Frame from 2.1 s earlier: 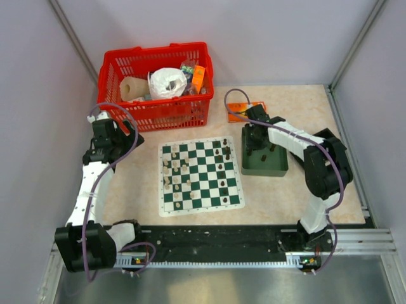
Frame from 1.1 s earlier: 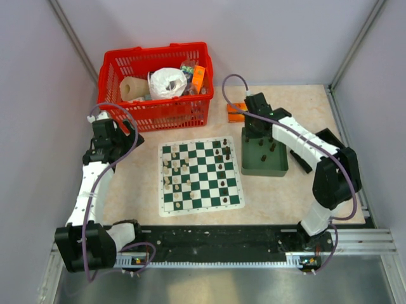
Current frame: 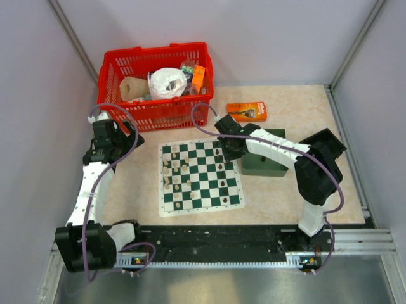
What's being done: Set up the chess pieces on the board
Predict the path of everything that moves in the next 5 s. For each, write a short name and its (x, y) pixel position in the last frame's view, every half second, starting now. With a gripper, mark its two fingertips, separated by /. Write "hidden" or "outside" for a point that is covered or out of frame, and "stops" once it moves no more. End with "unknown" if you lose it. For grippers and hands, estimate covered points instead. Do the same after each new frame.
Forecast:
robot's right gripper: (228, 159)/(229, 159) (227, 161)/(229, 160) (228, 160)/(229, 160) (227, 162)/(230, 161) (225, 161)/(233, 159) (261, 135)/(272, 137) (269, 146)/(279, 147) (271, 148)/(278, 149) (271, 144)/(277, 144) stops

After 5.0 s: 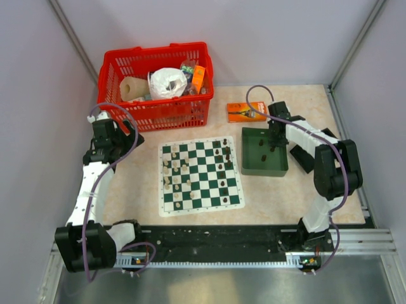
dark chess piece: (273, 148) (265, 144) (246, 147) (228, 162) (229, 167) (230, 171) stops
robot's right gripper: (273, 145)/(277, 145) (272, 144)/(274, 144) (243, 143)/(246, 143) (229, 160)/(231, 160) (231, 169)/(233, 168) (230, 169)/(232, 168) (230, 170)/(232, 169) (229, 170)/(232, 169) (228, 170)/(233, 169) (229, 164)/(235, 162) (258, 144)/(268, 145)

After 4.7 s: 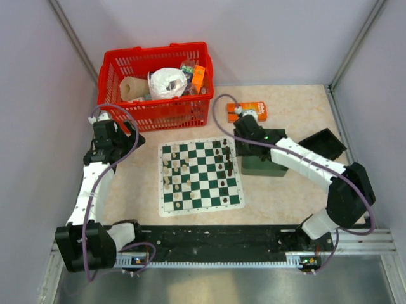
robot's right gripper: (239, 151)/(246, 150) (261, 146)/(272, 147) (266, 142)/(276, 144) (268, 135)/(275, 136) (271, 134)/(277, 135) (270, 136)/(276, 136) (271, 137)/(275, 137) (272, 137)/(274, 137) (273, 135)/(275, 135) (251, 146)/(253, 146) (238, 173)/(240, 173)

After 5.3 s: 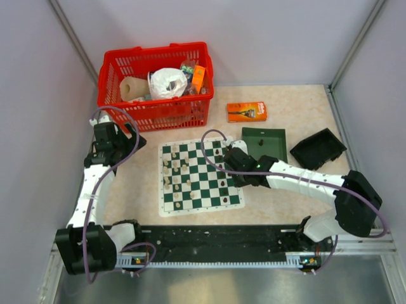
robot's right gripper: (236, 180)/(238, 180) (232, 179)/(234, 178) (231, 179)/(233, 179) (232, 180)/(234, 180) (232, 179)/(233, 178) (230, 180)/(236, 178) (239, 158)/(251, 156) (258, 156)/(269, 157) (261, 156)/(269, 156) (262, 156)/(268, 156) (263, 154)/(266, 154)

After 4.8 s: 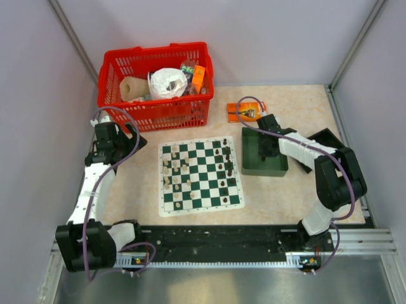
dark chess piece: (263, 158) (263, 158) (263, 158) (263, 158) (263, 155) (262, 148) hidden hidden hidden hidden hidden
robot's right gripper: (262, 155)/(266, 155) (263, 154)/(266, 154) (262, 154)/(267, 154) (263, 155)/(267, 155) (264, 153)/(267, 153) (254, 146)/(257, 146) (236, 174)/(239, 173) (235, 183)/(238, 182) (231, 187)/(234, 186) stops

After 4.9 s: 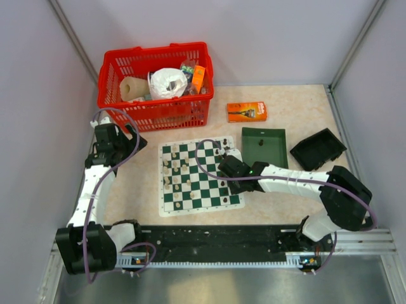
robot's right gripper: (233, 188)/(235, 187) (232, 188)/(235, 187) (232, 188)/(234, 187) (232, 188)/(235, 187) (231, 188)/(240, 185) (253, 152)/(264, 153) (259, 140)/(268, 140) (260, 141)/(267, 142) (261, 141)/(266, 141) stops

